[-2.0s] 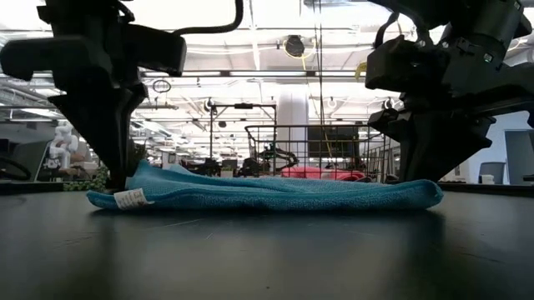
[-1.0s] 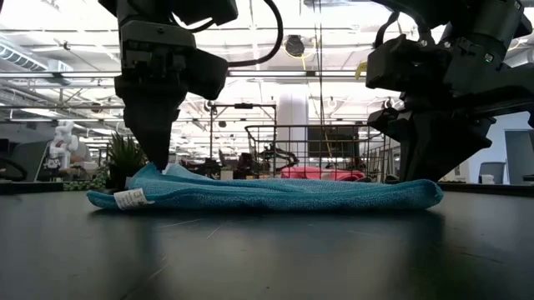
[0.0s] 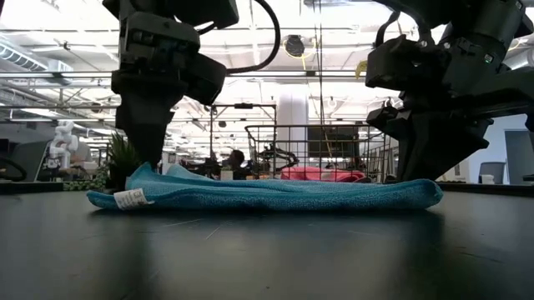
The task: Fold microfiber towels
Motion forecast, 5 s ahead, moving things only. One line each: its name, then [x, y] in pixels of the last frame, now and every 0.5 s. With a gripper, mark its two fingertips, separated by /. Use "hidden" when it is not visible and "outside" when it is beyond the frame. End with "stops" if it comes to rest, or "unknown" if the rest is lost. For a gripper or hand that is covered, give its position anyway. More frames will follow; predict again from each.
blue microfiber towel: [264, 193] [264, 193] [264, 193] [264, 193] [268, 186] [269, 169] [265, 159] [263, 157] [262, 156] [264, 155] [282, 162]
left gripper: [153, 172]/[157, 170] [158, 174]/[166, 168] [149, 180]/[139, 179] [154, 182]/[137, 182] [166, 172]/[158, 169] [176, 133]/[172, 129] [183, 110]/[180, 107] [191, 109]/[188, 107] [184, 108]/[181, 106] [168, 114]/[164, 111] [146, 145]/[142, 142]
right gripper: [406, 188]/[399, 184] [406, 188]/[399, 184] [402, 187]/[396, 183] [400, 185]/[394, 181] [390, 154]/[383, 148] [365, 122]/[360, 115] [337, 110]/[333, 105] [321, 105]/[317, 101] [333, 105]/[328, 102] [367, 100]/[361, 95] [416, 103]/[408, 97]

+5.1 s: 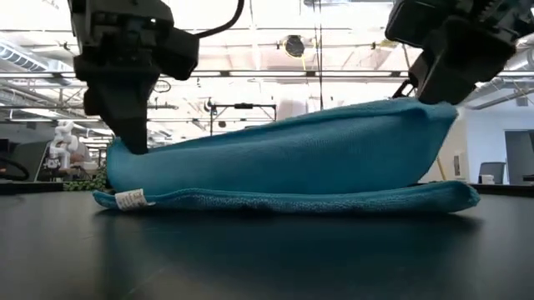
blue microfiber towel: [288, 165] [279, 191] stops
left gripper: [140, 154]/[137, 151] [140, 153]/[127, 148] [174, 109]/[114, 97] [185, 156]/[170, 150] [198, 159]/[192, 154] [211, 151]/[206, 146] [221, 147]/[216, 143] [217, 161]/[210, 158] [212, 175]/[205, 172] [210, 187]/[202, 184] [217, 188]/[209, 185]
right gripper: [427, 106]/[419, 100] [449, 151]/[414, 128] [424, 147]/[403, 122] [427, 140]/[399, 134] [440, 143]/[407, 134] [455, 147]/[419, 131] [464, 152]/[426, 133] [448, 164]/[416, 151] [432, 176]/[407, 168] [414, 185]/[396, 182] [427, 178]/[417, 174]

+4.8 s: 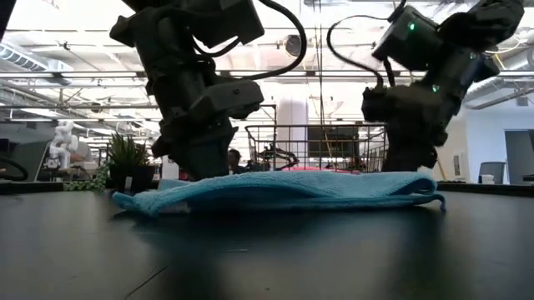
right gripper: [399, 184]/[386, 182] [470, 169]/[464, 162] [451, 184]/[446, 178] [395, 151]/[453, 165] [386, 134]/[460, 157] [411, 141]/[470, 143] [425, 131]/[451, 120] [446, 137]/[434, 131] [485, 186]/[458, 183] [449, 171]/[426, 166] [441, 175]/[420, 169]

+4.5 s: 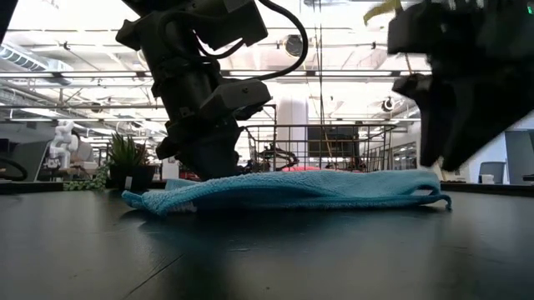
blue microfiber towel: [285, 191] [285, 191] [285, 191] [285, 191] [285, 191] [285, 191] [285, 192] [289, 194] [295, 196] [303, 198] [310, 199]
right gripper: [449, 171]/[426, 166] [441, 175]/[420, 169] [432, 179]/[414, 172] [426, 180]/[408, 174] [423, 181]/[406, 175] [422, 185]/[406, 178] [416, 196]/[406, 189] [447, 205]/[440, 200] [444, 189]/[434, 187] [432, 168]/[417, 168] [420, 154]/[405, 155]

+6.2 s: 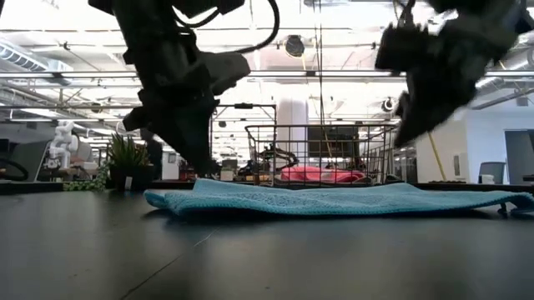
blue microfiber towel: [327, 199] [327, 199] [327, 199] [327, 199] [327, 199] [327, 199] [328, 200] [324, 200] [317, 199] [309, 199] [306, 198]
left gripper: [207, 178]/[202, 174] [181, 168]/[183, 164] [156, 157]/[164, 153] [163, 172]/[177, 165] [170, 186]/[189, 176] [178, 201]/[201, 187] [173, 215]/[196, 196] [160, 214]/[181, 196] [143, 204]/[159, 191] [125, 193]/[137, 185] [115, 190]/[125, 185]
right gripper: [399, 148]/[395, 144] [389, 129]/[385, 125] [380, 110]/[375, 106] [382, 115]/[377, 111] [385, 121]/[380, 116] [387, 126]/[382, 122] [387, 126]/[382, 122] [387, 126]/[382, 122] [387, 125]/[382, 121] [388, 125]/[383, 121] [372, 118]/[367, 114]

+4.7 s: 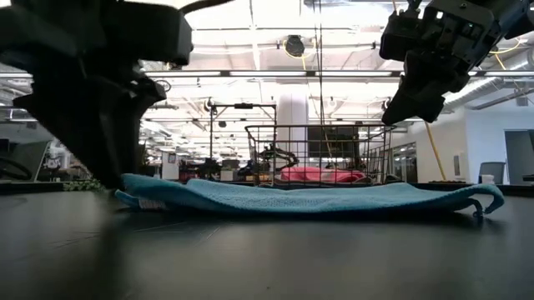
blue microfiber towel: [306, 198] [306, 198] [306, 198] [306, 198] [306, 198] [306, 198] [306, 198] [310, 198] [316, 199] stops
left gripper: [118, 189]/[128, 183] [113, 190]/[123, 187] [108, 191]/[118, 190] [107, 192]/[117, 192] [152, 184]/[168, 183] [158, 178]/[182, 173] [129, 183]/[147, 181] [123, 194]/[142, 194] [129, 195]/[150, 191] [134, 197]/[156, 192] [139, 199]/[161, 196]
right gripper: [388, 125]/[383, 121] [362, 114]/[357, 110] [335, 102]/[331, 99] [325, 102]/[321, 99] [335, 110]/[332, 106] [345, 114]/[340, 111] [344, 117]/[340, 114] [361, 133]/[357, 129] [373, 146]/[369, 143] [384, 160]/[379, 157] [394, 174]/[389, 171]

